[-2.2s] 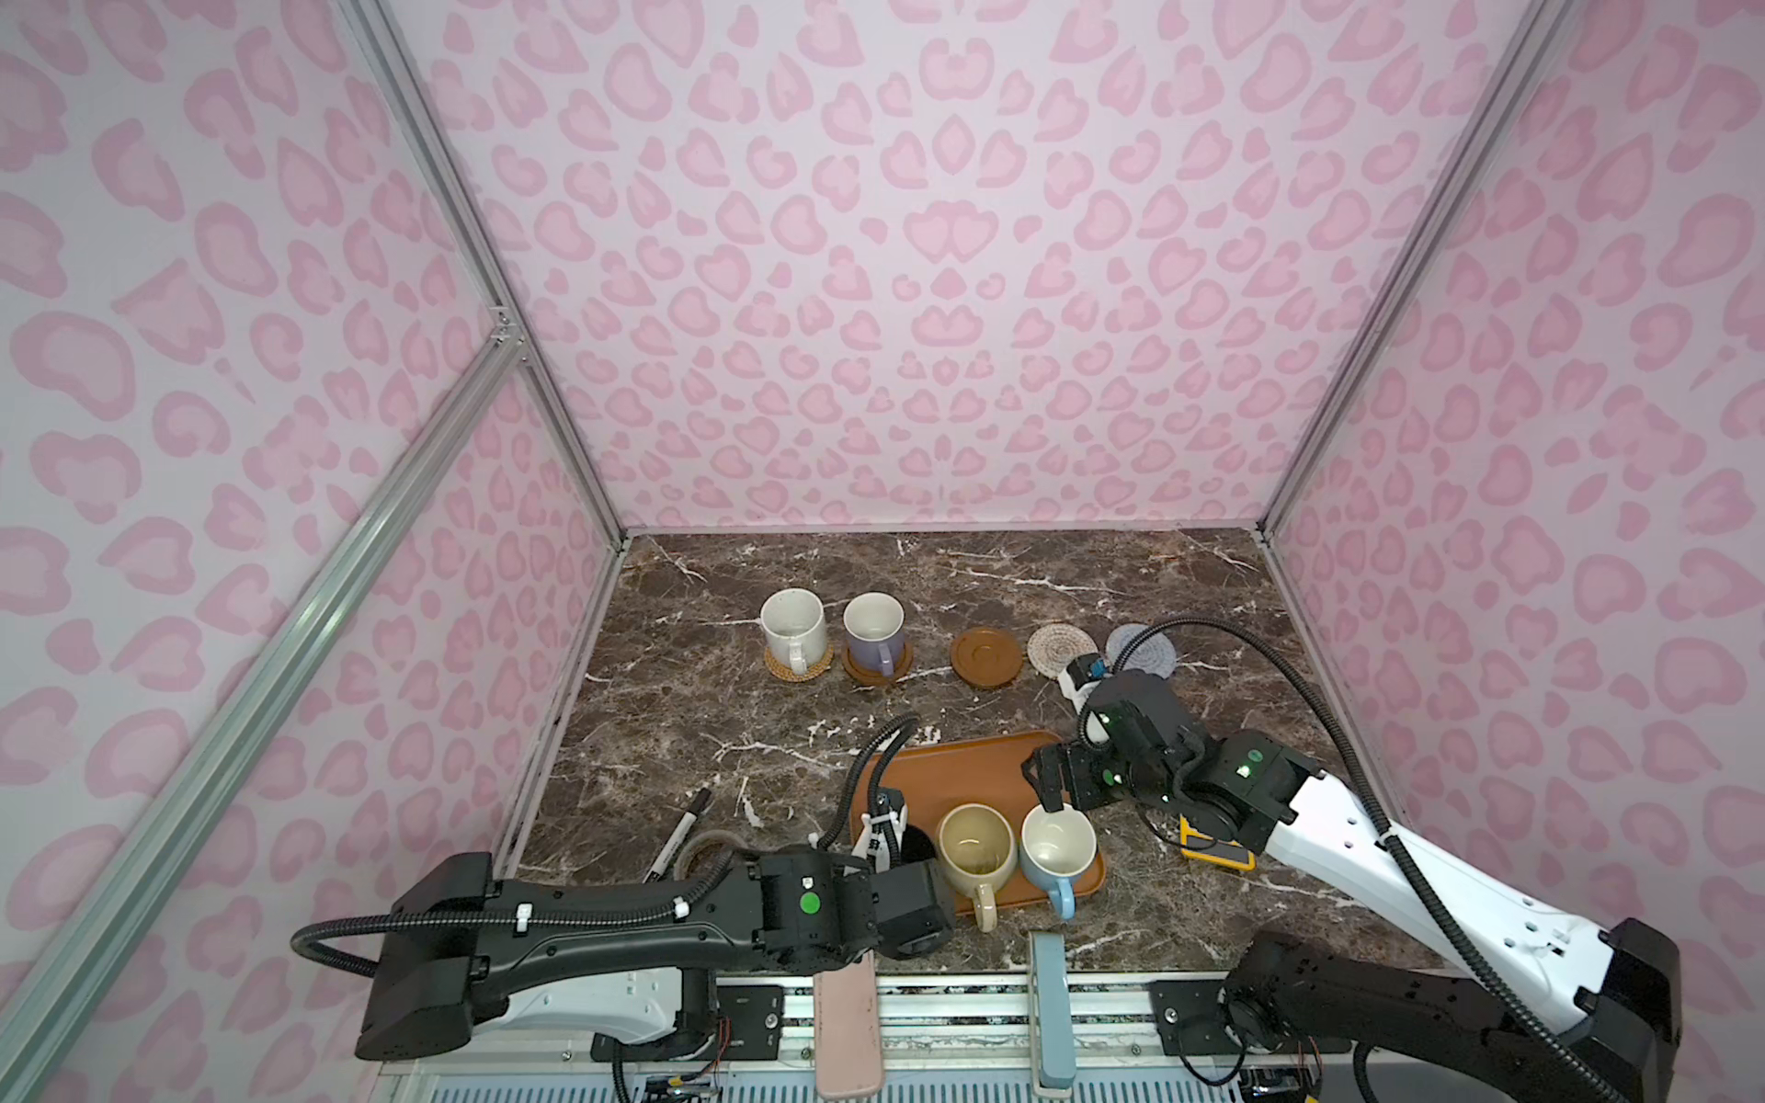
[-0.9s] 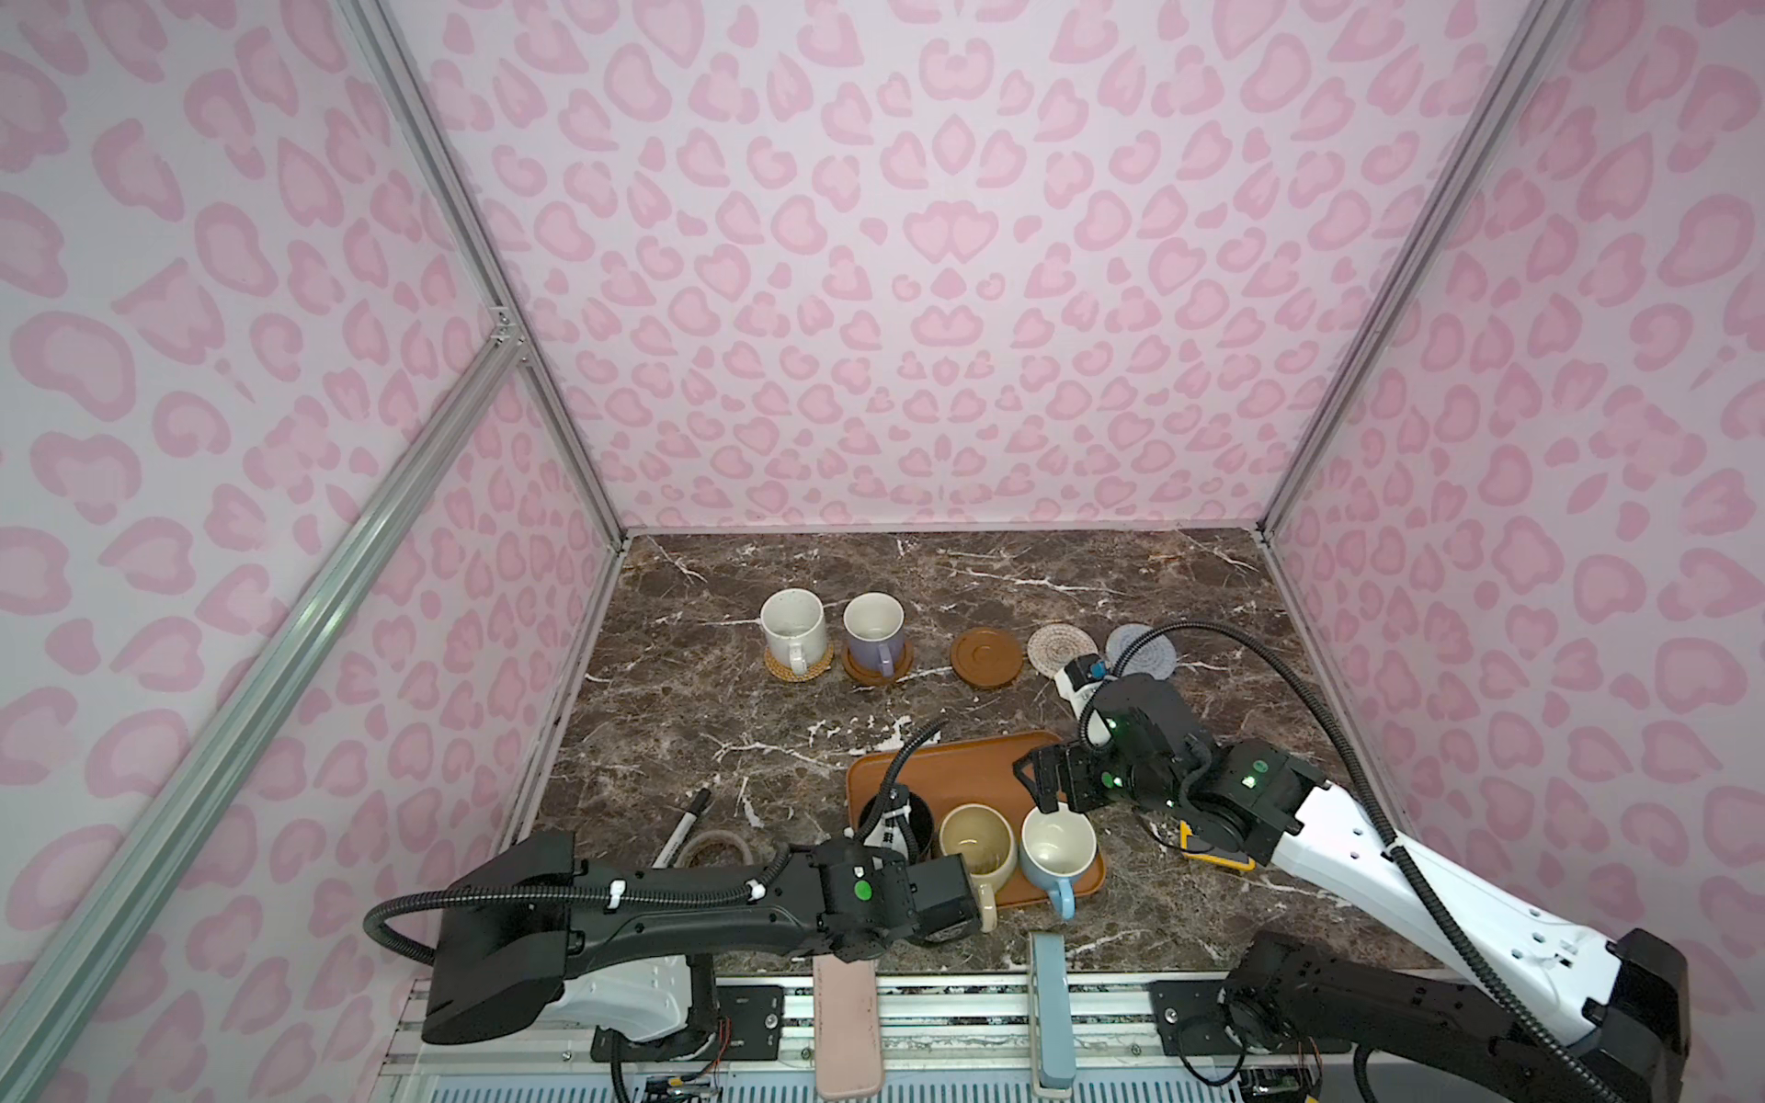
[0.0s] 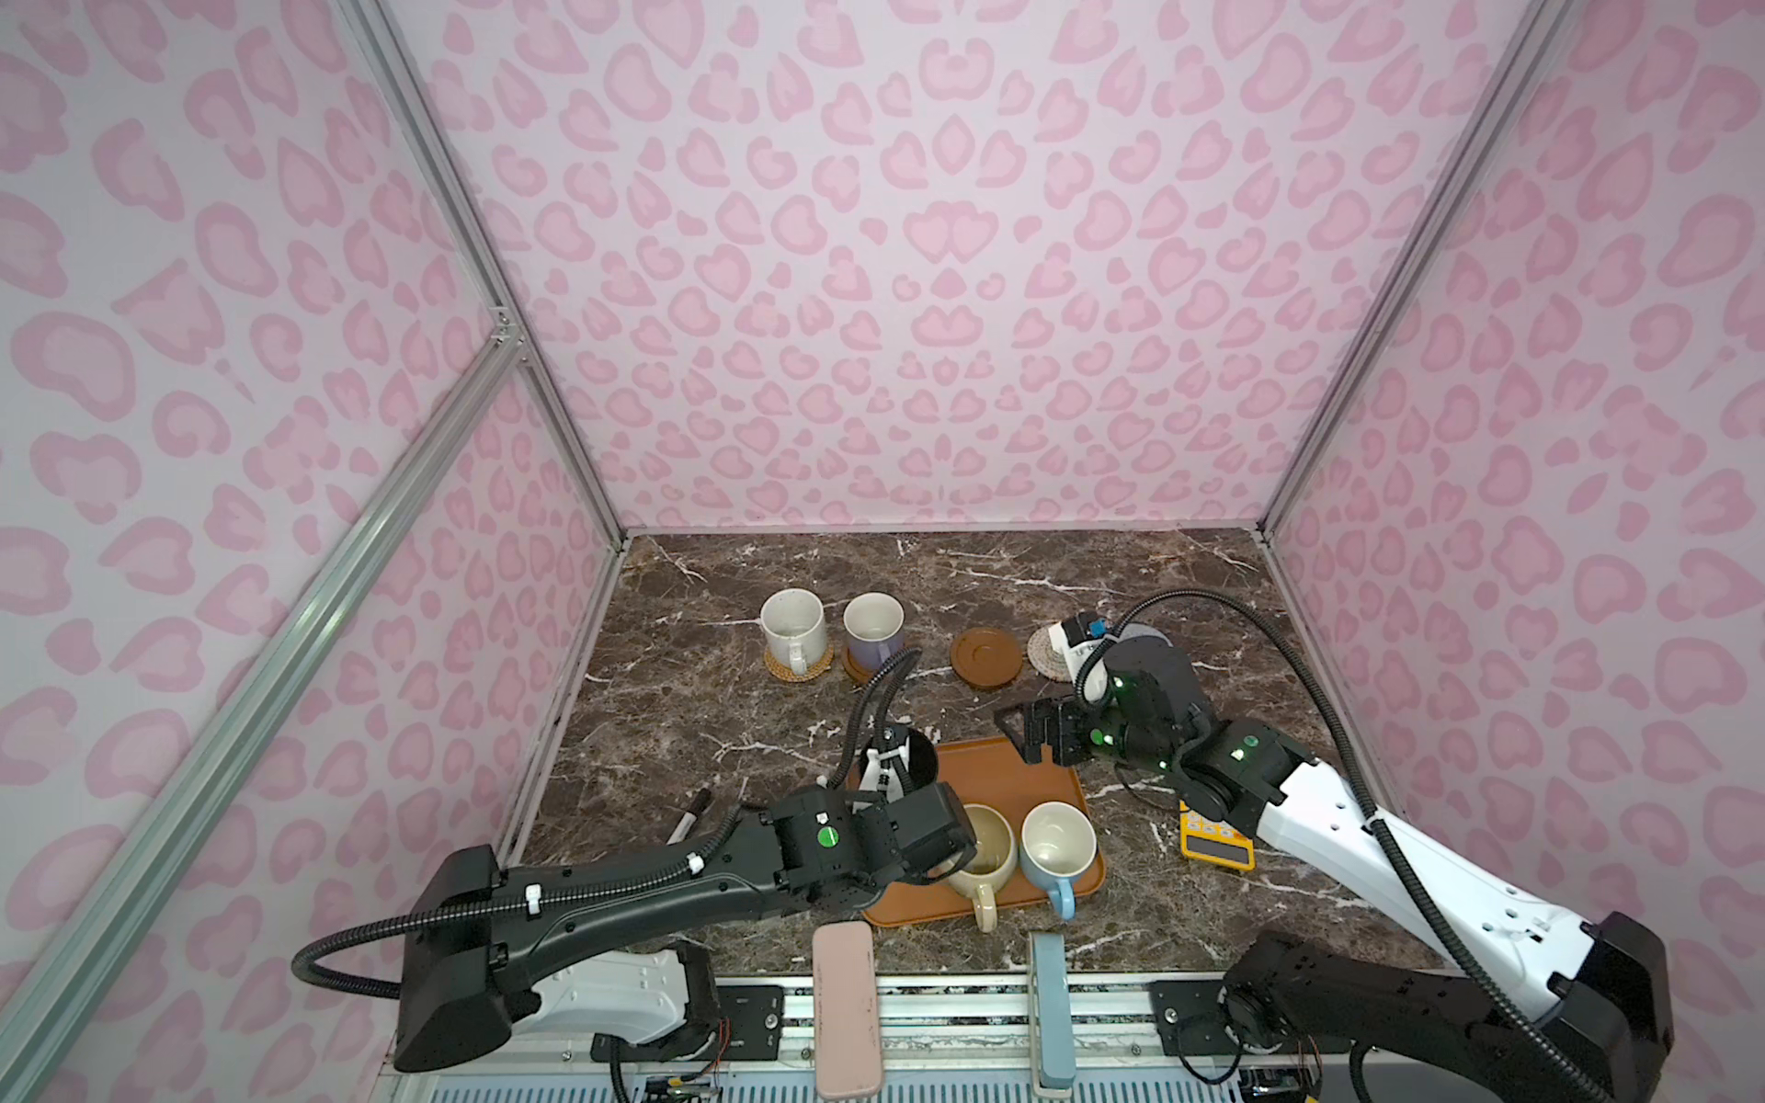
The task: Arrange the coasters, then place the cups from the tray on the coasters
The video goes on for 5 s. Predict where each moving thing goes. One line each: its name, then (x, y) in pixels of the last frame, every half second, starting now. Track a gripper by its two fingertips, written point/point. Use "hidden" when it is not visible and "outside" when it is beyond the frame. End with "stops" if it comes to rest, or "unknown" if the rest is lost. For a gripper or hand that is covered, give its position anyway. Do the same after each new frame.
black mug: (905, 767) (935, 678) (968, 623) hidden hidden hidden hidden hidden (987, 631) stops
robot's left gripper: (900, 821)/(909, 822) (917, 718)/(927, 719) (967, 652)/(975, 652) (993, 644)/(1001, 644) (987, 655)/(995, 655) (987, 659)/(995, 659) (990, 657)/(1015, 656) (988, 659)/(1021, 658) (956, 653)/(1021, 649) (892, 727)/(955, 727) (869, 803)/(926, 806)
robot's right gripper: (997, 715)/(1055, 703) (1000, 663)/(1054, 661) (1030, 637)/(1081, 644) (1050, 644)/(1102, 653) (1055, 647)/(1106, 658) (1056, 648)/(1107, 660) (1056, 649)/(1108, 661) (1061, 648)/(1112, 659) (1063, 674)/(1122, 680) (1009, 807)/(1065, 783) (981, 897)/(1025, 870)

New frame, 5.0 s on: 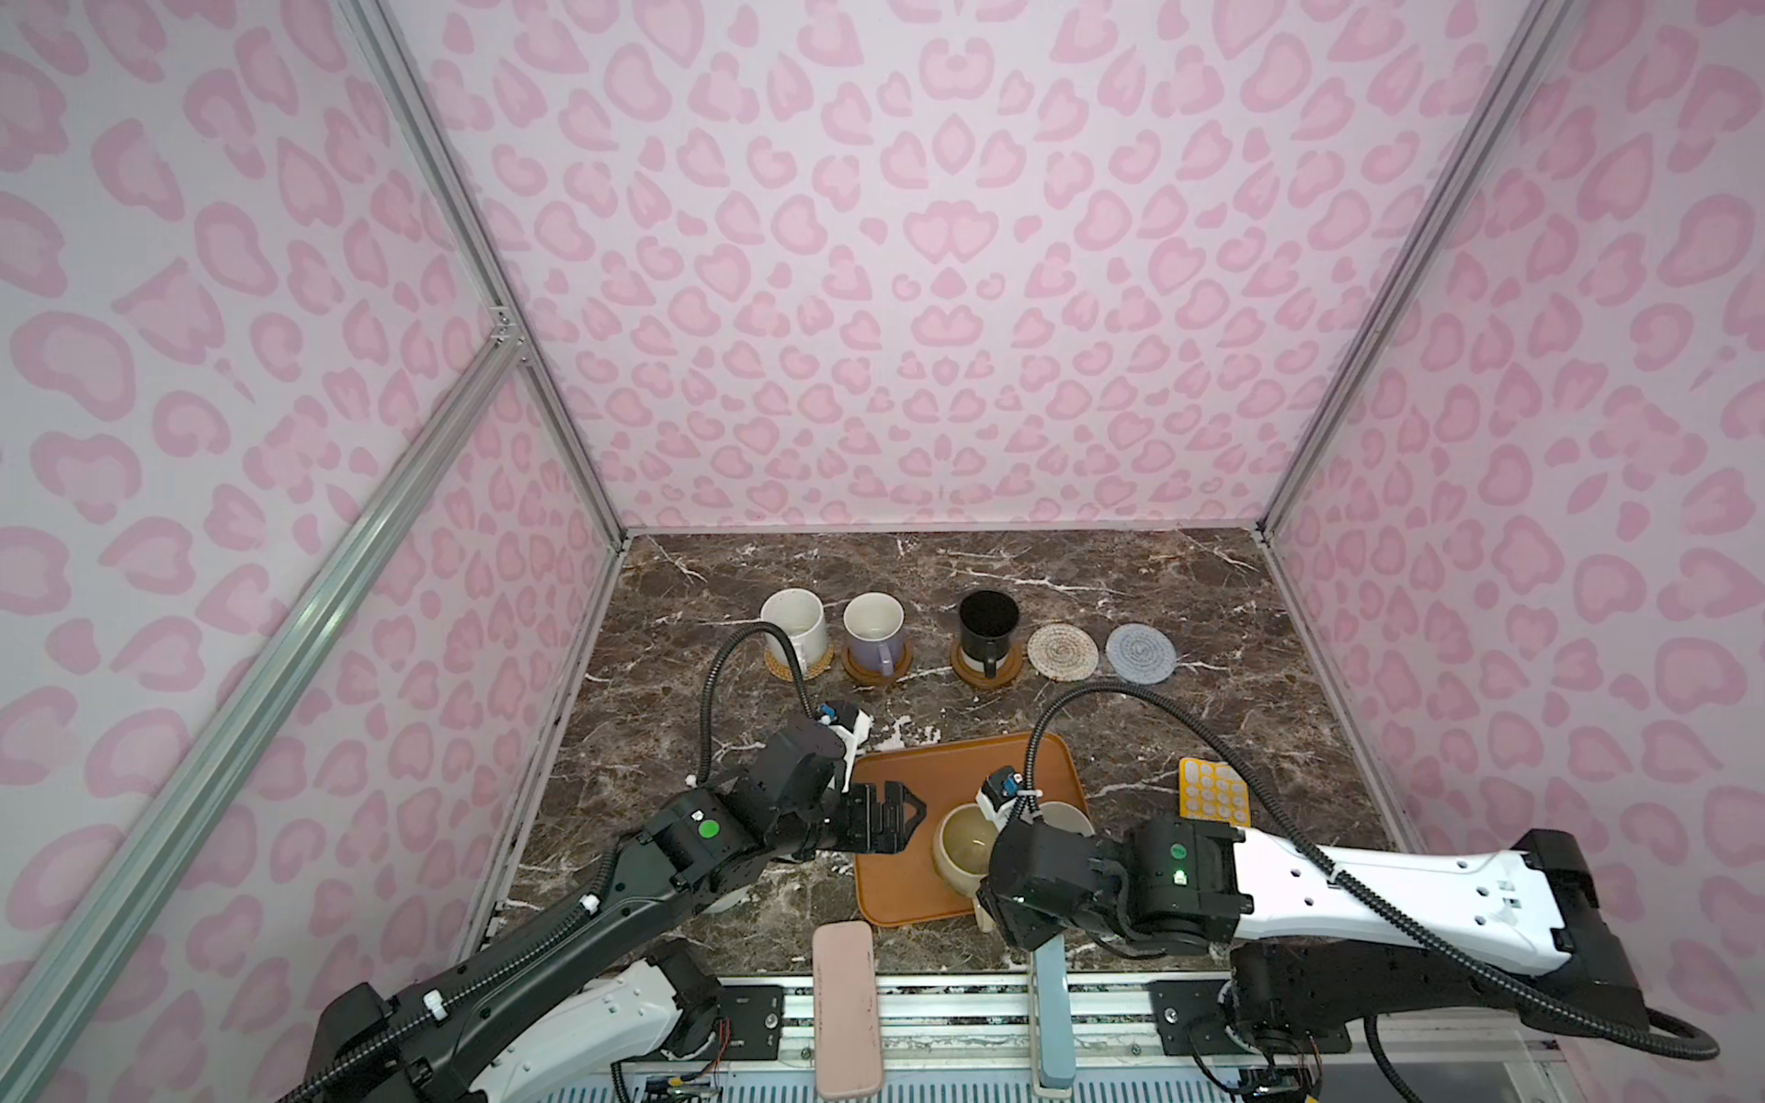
beige mug: (974, 855) (974, 855) (969, 849) (961, 836) (957, 812) (974, 734) (1056, 654) (1095, 615) (1075, 622) (1067, 632) (1067, 637)
robot's left gripper: (869, 803)/(926, 806) (869, 816)/(926, 815) (871, 817)/(927, 814) (867, 816)/(924, 814) (864, 805)/(920, 801) (864, 730)/(921, 728) (919, 670)/(980, 671) (979, 617)/(1040, 614) stops
robot's right gripper: (981, 897)/(1025, 871) (965, 912)/(998, 894) (974, 906)/(999, 895) (976, 894)/(985, 890) (965, 871)/(977, 867) (978, 790)/(989, 786) (1060, 707)/(1072, 706) (1091, 668)/(1102, 669) (1072, 655)/(1083, 655) stops

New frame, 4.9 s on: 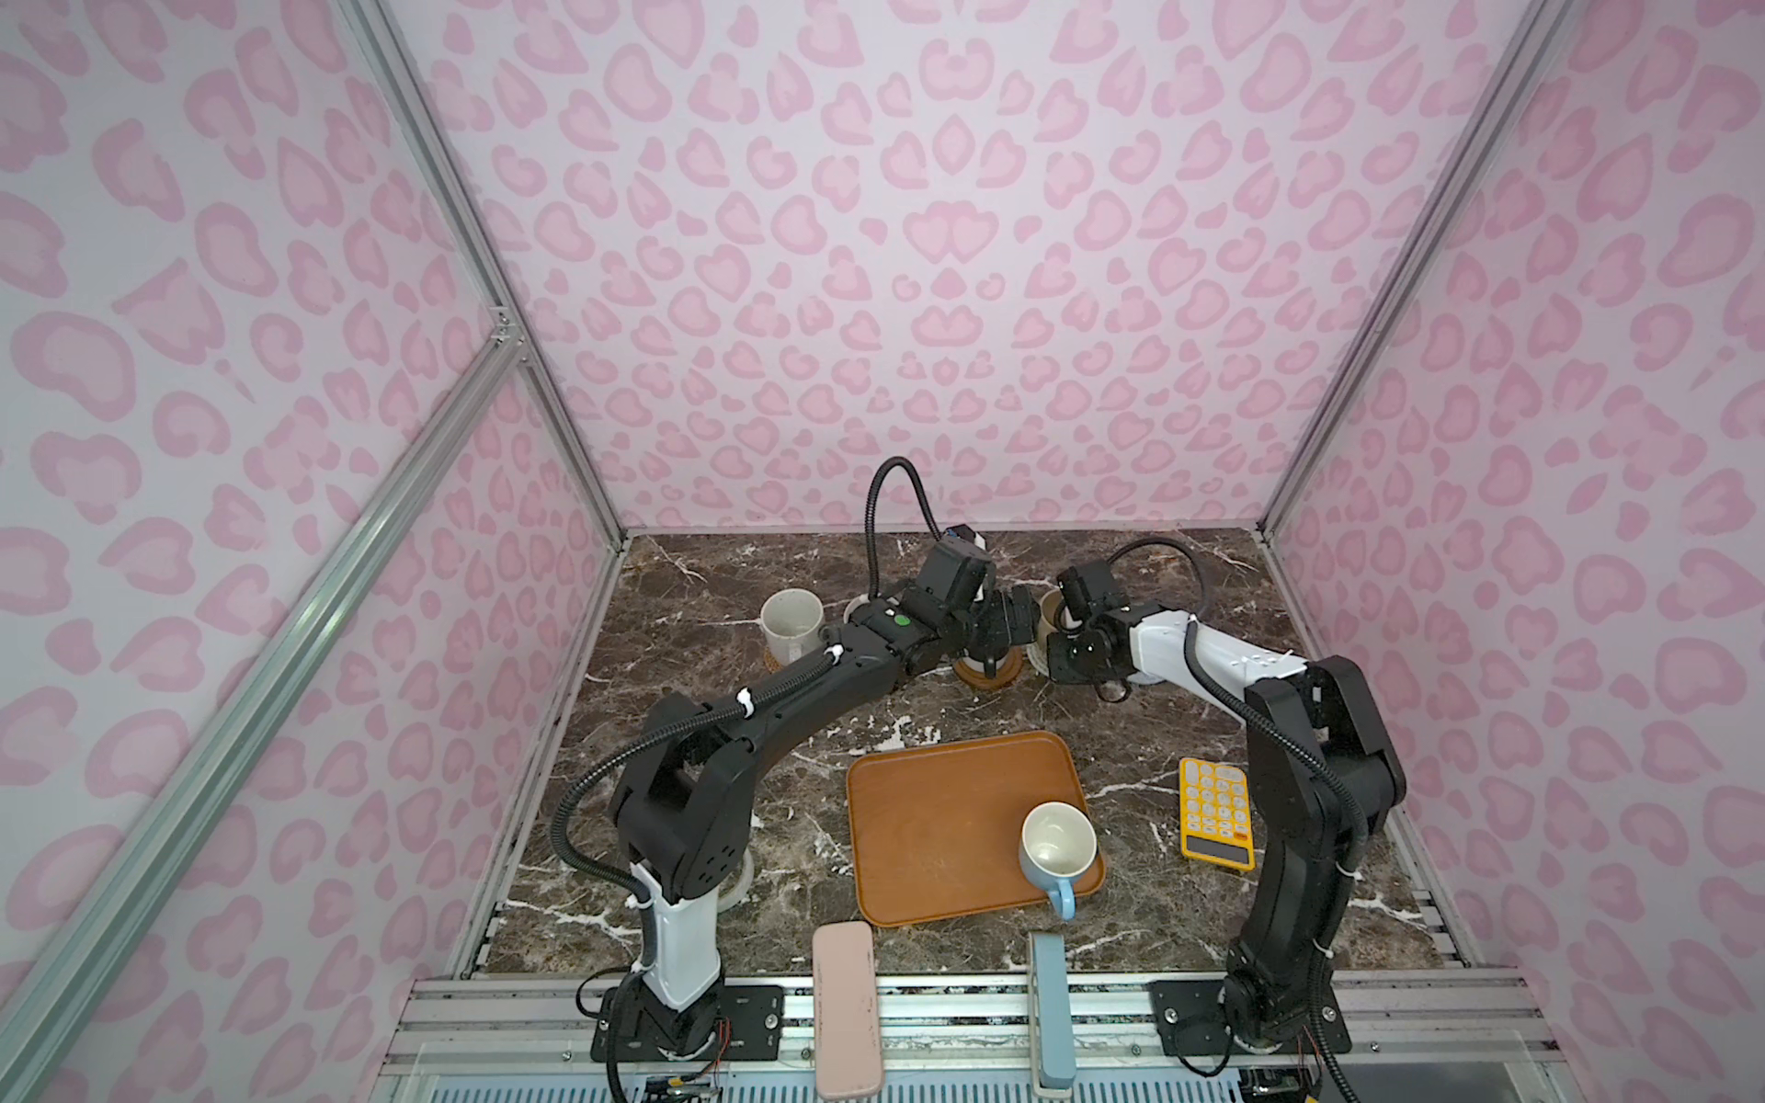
light blue mug: (1056, 855) (1056, 855) (1056, 855) (1056, 855) (1056, 855) (1056, 853) (1056, 848) (1052, 833) (1067, 802) (1138, 726) (1188, 654)
robot's left gripper: (982, 616)/(1040, 607) (980, 620)/(1038, 611) (979, 620)/(1037, 612) (966, 623)/(1025, 615) (948, 690)/(1003, 691) (924, 782)/(978, 790) (913, 802)/(965, 806) (908, 796)/(961, 799) (910, 778)/(962, 780) (957, 680)/(1015, 687) (1026, 621)/(1089, 629)
robot's right gripper: (1063, 667)/(1073, 667) (1066, 671)/(1076, 671) (1066, 674)/(1076, 674) (1053, 656)/(1110, 656) (1059, 735)/(1132, 725) (1048, 875)/(1115, 849) (1048, 894)/(1091, 879) (1055, 882)/(1071, 877) (1058, 855)/(1067, 853) (1125, 763)/(1134, 763) (1179, 697)/(1188, 699)

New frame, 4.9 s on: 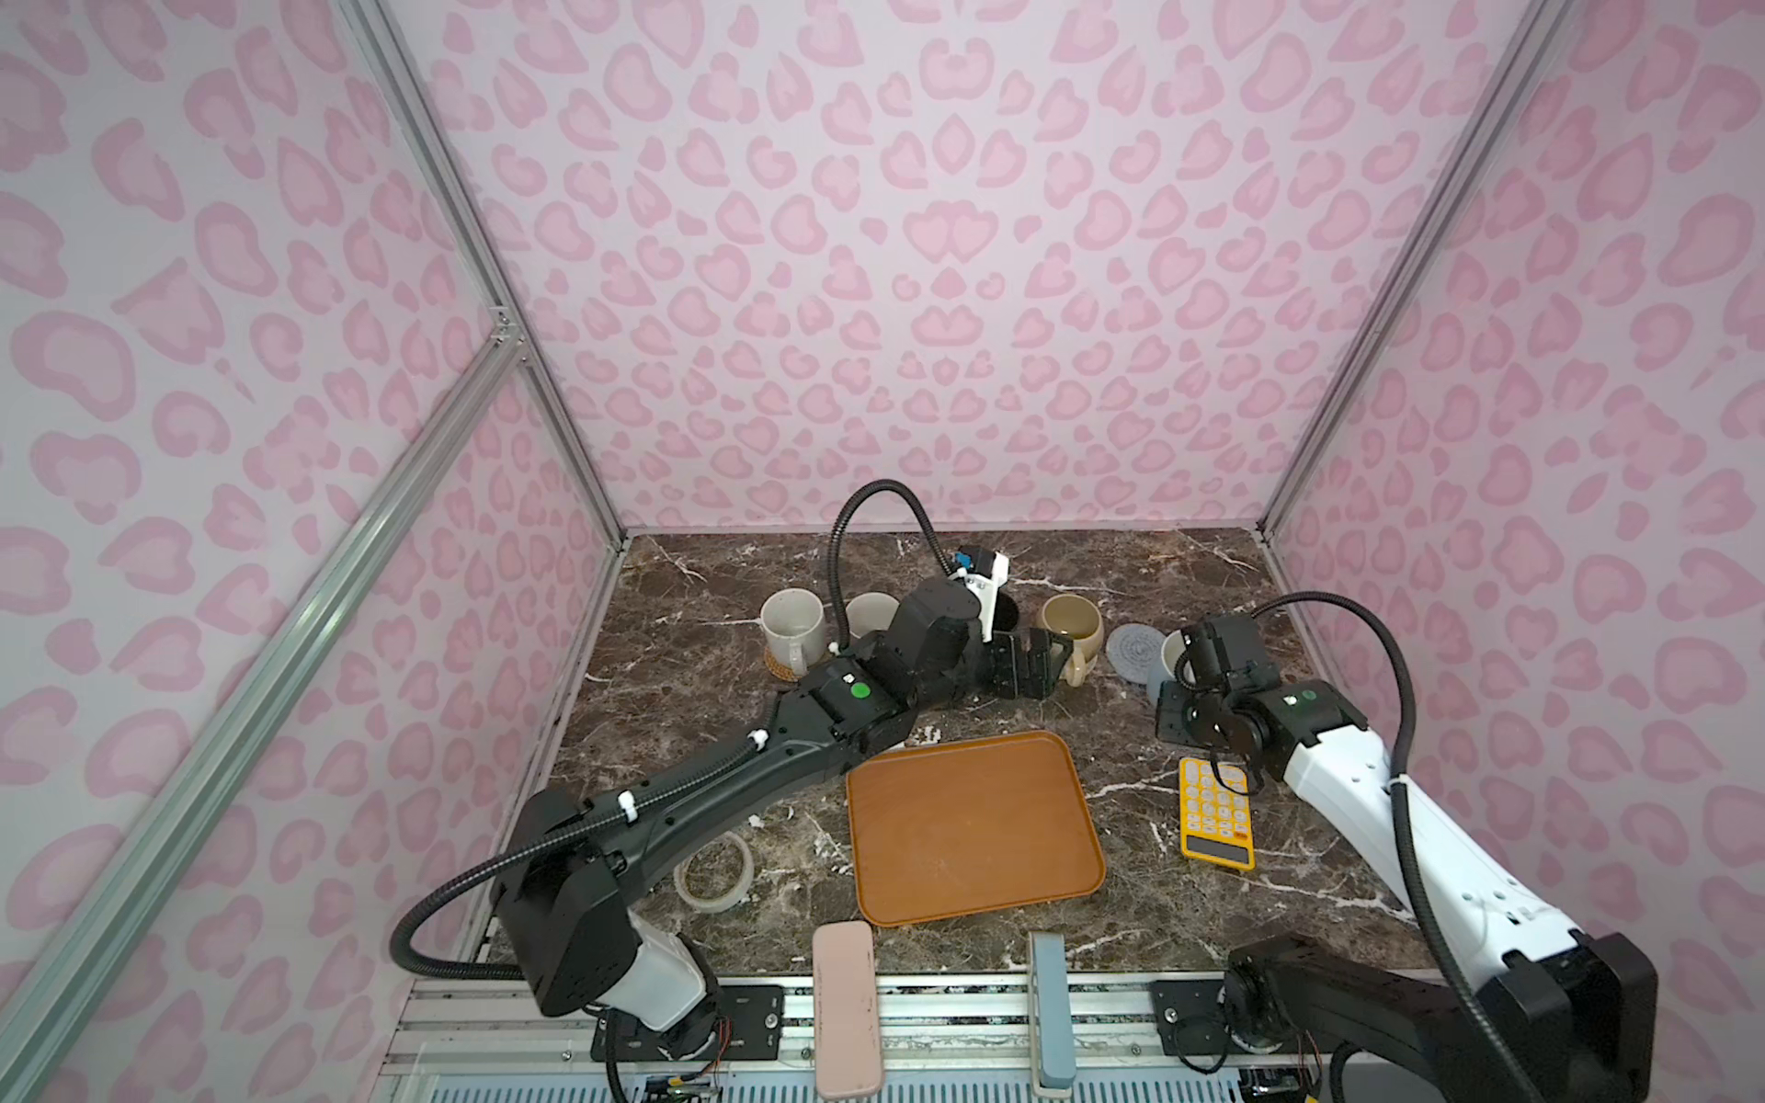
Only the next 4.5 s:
light blue mug: (1189, 667) (1183, 623) (1162, 621) stops
robot's left gripper: (1008, 636)/(1070, 644) (1044, 603)/(1106, 607) (1044, 606)/(1105, 609) (1040, 611)/(1101, 614) (1011, 611)/(1073, 614) (854, 636)/(921, 633) (670, 693)/(735, 674) (665, 693)/(725, 677) (673, 680)/(737, 670) (683, 675)/(746, 668)
robot's right gripper: (1174, 714)/(1183, 716) (1161, 657)/(1169, 659) (1144, 658)/(1151, 659) (1141, 656)/(1149, 657) (1138, 645)/(1165, 648) (1138, 658)/(1200, 665) (1179, 711)/(1238, 720) (1187, 683)/(1246, 693) (1167, 670)/(1237, 680) (1162, 668)/(1232, 675)

